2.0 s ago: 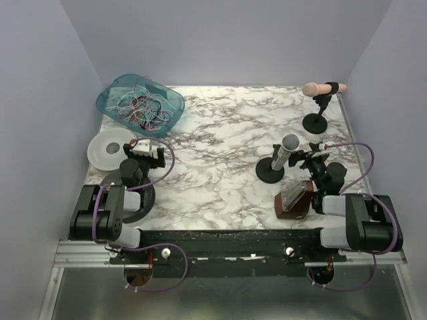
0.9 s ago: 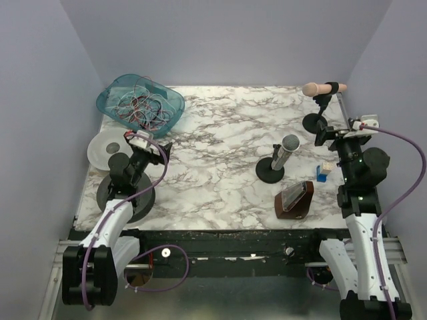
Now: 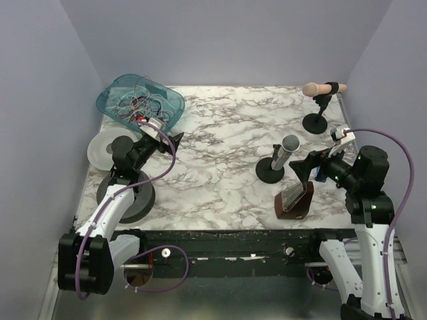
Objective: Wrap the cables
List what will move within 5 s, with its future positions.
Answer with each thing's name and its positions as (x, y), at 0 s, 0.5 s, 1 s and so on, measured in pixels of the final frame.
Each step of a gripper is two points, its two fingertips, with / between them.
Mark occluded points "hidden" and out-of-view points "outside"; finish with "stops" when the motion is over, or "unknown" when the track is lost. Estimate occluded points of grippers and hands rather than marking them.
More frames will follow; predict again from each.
silver microphone on stand: (278, 159) (280, 158) (287, 144) (325, 135) (330, 135) stops
brown wooden metronome: (294, 200) (294, 200) (294, 200) (294, 200) (294, 200) (294, 200) (294, 200) (293, 199) (282, 176) (266, 140) (264, 112)
robot's right gripper: (290, 162)/(310, 153) (275, 147)/(287, 137) (285, 131)/(295, 125) (329, 117)/(341, 116) (328, 111)/(354, 111) (338, 93)/(369, 89) (295, 137)/(319, 137) (290, 186)/(315, 193) (295, 187)/(310, 189) (266, 121)/(278, 116) (256, 89)/(267, 84)

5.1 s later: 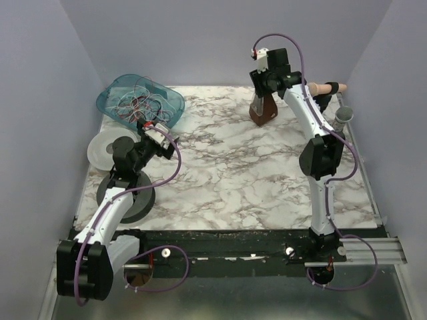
brown wooden metronome: (264, 106) (275, 104) (278, 103) (281, 100) (282, 99) (282, 99) (282, 99) hidden (282, 99) (282, 99) hidden
teal plastic bin: (141, 105) (141, 105) (141, 105) (141, 105) (141, 105) (141, 105) (141, 105) (141, 105) (142, 106) (150, 110) (190, 130)
tangle of mixed cables: (143, 108) (143, 108) (143, 108) (143, 108) (143, 108) (143, 108) (143, 108) (143, 108) (144, 109) (152, 114) (190, 136)
thin red cable: (141, 105) (141, 105) (141, 105) (141, 105) (141, 105) (141, 105) (141, 105) (141, 105) (142, 106) (150, 112) (187, 132)
robot's left gripper: (159, 122)/(180, 137) (158, 123)/(179, 138) (158, 123)/(178, 138) (153, 126)/(175, 137) (145, 114)/(169, 120) (128, 93)/(150, 98) (136, 77)/(149, 78) (148, 81)/(160, 83) (165, 87)/(180, 93) (181, 120)/(193, 127) (221, 156)/(224, 167)
robot's right gripper: (258, 91)/(269, 85) (272, 88)/(284, 84) (265, 86)/(285, 78) (269, 76)/(290, 68) (258, 67)/(280, 55) (239, 84)/(256, 68) (231, 106)/(246, 92) (229, 119)/(245, 106) (228, 126)/(244, 112) (230, 127)/(246, 112) (244, 125)/(264, 110)

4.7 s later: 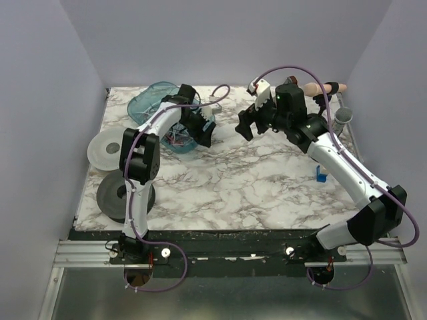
teal plastic bin: (171, 117) (206, 141) stops
tangle of mixed cables: (173, 124) (205, 147) (205, 147) (205, 147) (205, 147) (205, 147) (210, 141) (223, 139) (216, 140) (208, 139) (203, 139)
thin red cable: (171, 121) (202, 141) (202, 141) (202, 141) (202, 141) (203, 141) (215, 110) (235, 74) (218, 78) (196, 73) (181, 61)
robot's left gripper: (203, 137)/(211, 146) (230, 167)/(229, 180) (198, 122)/(207, 134) (157, 104)/(177, 109) (155, 108)/(175, 112) (156, 108)/(175, 113) (158, 97)/(177, 103) (155, 78)/(175, 88) (189, 45)/(204, 68) (207, 48)/(207, 48) outside
robot's right gripper: (236, 129)/(253, 113) (252, 116)/(273, 105) (235, 122)/(247, 104) (225, 106)/(235, 102) (221, 113)/(229, 110) (225, 116)/(225, 116) (222, 81)/(222, 81) outside (217, 14)/(217, 14) (209, 35)/(209, 35) (193, 105)/(200, 92)

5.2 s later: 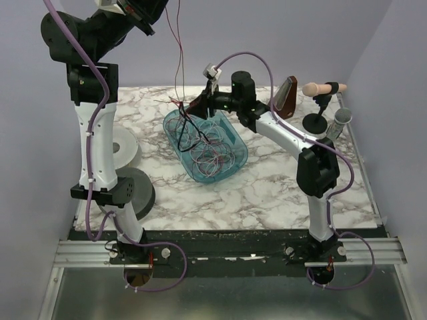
tangle of mixed cables: (202, 141) (206, 133) (203, 133) (201, 139) (202, 141) (203, 142) (206, 143) stops
thin red cable: (179, 63) (189, 57) (168, 59) (172, 61) (176, 63) (177, 63) (156, 61) (138, 70) (157, 72) (171, 69) (178, 71)
robot's right gripper: (187, 110)/(190, 104) (209, 113)/(209, 113) (219, 127)/(227, 121) (216, 104)/(228, 90) (185, 116)/(198, 106) (188, 119)/(195, 114) (225, 140)/(225, 140) (218, 134)/(222, 132) (211, 117)/(222, 98) (190, 117)/(197, 100) (195, 100)/(200, 82)

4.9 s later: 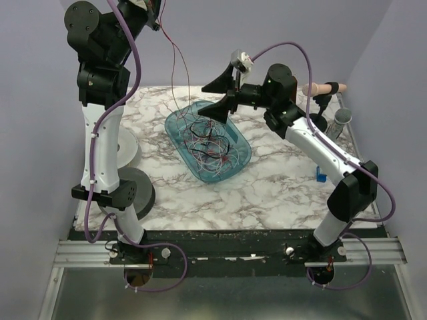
thin red cable: (178, 71) (180, 69) (181, 69) (192, 83) (207, 100) (209, 85) (202, 78) (200, 78) (119, 91) (93, 116) (104, 136)
robot's left gripper: outside outside outside (142, 16)/(149, 22) (156, 72)/(164, 96) (179, 94)/(185, 97) (183, 71)/(185, 70) (183, 70)/(183, 70) outside outside (18, 67)/(18, 67)
robot's right gripper: (198, 111)/(202, 90) (190, 84)/(192, 81) (187, 86)/(187, 86) (213, 89)/(213, 89) (214, 81)/(214, 81) (223, 64)/(223, 64) (216, 53)/(216, 53) (208, 56)/(208, 56) (191, 96)/(200, 89) (178, 131)/(185, 118) (176, 187)/(187, 178)

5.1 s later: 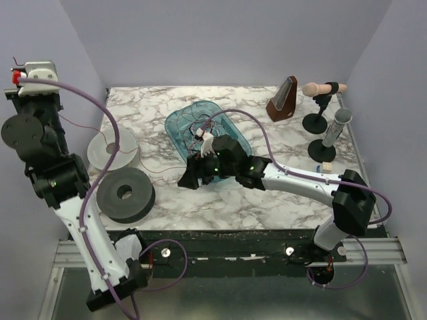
thin red cable: (107, 138) (110, 123) (112, 128) (112, 130) (135, 130) (189, 183) (192, 181) (184, 178) (189, 178) (205, 183) (217, 183)
dark grey spool: (126, 195) (126, 195) (126, 195) (124, 195) (154, 208) (190, 197) (202, 193) (205, 195) (209, 194) (218, 190) (225, 192)
robot's left gripper: (26, 67)/(26, 67) (38, 67)/(38, 67) (40, 65)/(40, 65) (51, 69)/(51, 69) (116, 96)/(116, 96) (182, 164)/(182, 164) (193, 182)/(193, 182) (199, 202)/(199, 202) (206, 201)/(206, 201) (211, 198)/(211, 198) (212, 181)/(212, 181)
robot's right gripper: (178, 184)/(189, 176) (154, 186)/(166, 186) (142, 188)/(152, 190) (141, 189)/(141, 189) (170, 201)/(170, 201) (207, 199)/(207, 199) (221, 200)/(221, 200) (224, 199)/(224, 198) (226, 200)/(225, 186) (226, 198)/(225, 181) (228, 200)/(227, 197)

